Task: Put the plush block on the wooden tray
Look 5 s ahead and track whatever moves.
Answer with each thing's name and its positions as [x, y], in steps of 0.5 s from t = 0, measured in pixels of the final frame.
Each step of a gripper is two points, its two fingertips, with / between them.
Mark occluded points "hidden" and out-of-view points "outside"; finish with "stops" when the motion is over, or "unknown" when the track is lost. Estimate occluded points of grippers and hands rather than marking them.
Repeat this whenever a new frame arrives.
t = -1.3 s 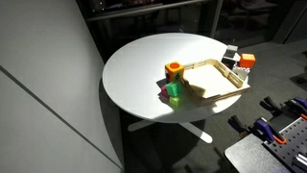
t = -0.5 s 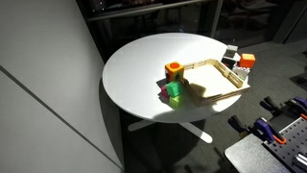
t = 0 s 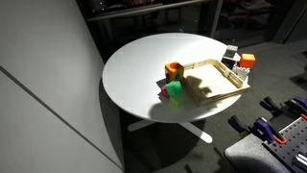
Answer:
black robot gripper: outside outside outside outside outside outside [212, 23]/[226, 19] [200, 31]/[214, 27] [193, 36]/[207, 31] [187, 42]/[201, 36] [184, 45]/[198, 39]

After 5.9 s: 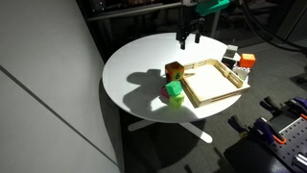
orange plush number block: [175, 72] [175, 72] [175, 72] [175, 72] [175, 72] [175, 72] [176, 72] [176, 72] [176, 70] [178, 69] [188, 71]
black robot gripper: [183, 49]/[197, 43] [178, 53]/[192, 47] [174, 58]/[187, 51] [172, 62]/[186, 55] [170, 66]/[184, 59] [169, 68]/[183, 62] [172, 67]/[179, 64] [174, 65]/[178, 63] [175, 63]/[177, 62] [178, 61]/[180, 60] [188, 63]/[191, 62]

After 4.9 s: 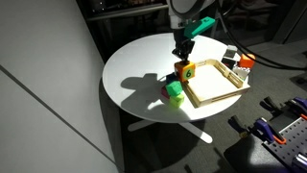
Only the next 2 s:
orange plush number block: [185, 71] [199, 72] [214, 76] [226, 82] [224, 82]
black robot gripper: [184, 63]/[187, 62] [199, 63]/[201, 62] [208, 61]/[214, 59] [207, 58]/[220, 52] [203, 53]/[220, 47]

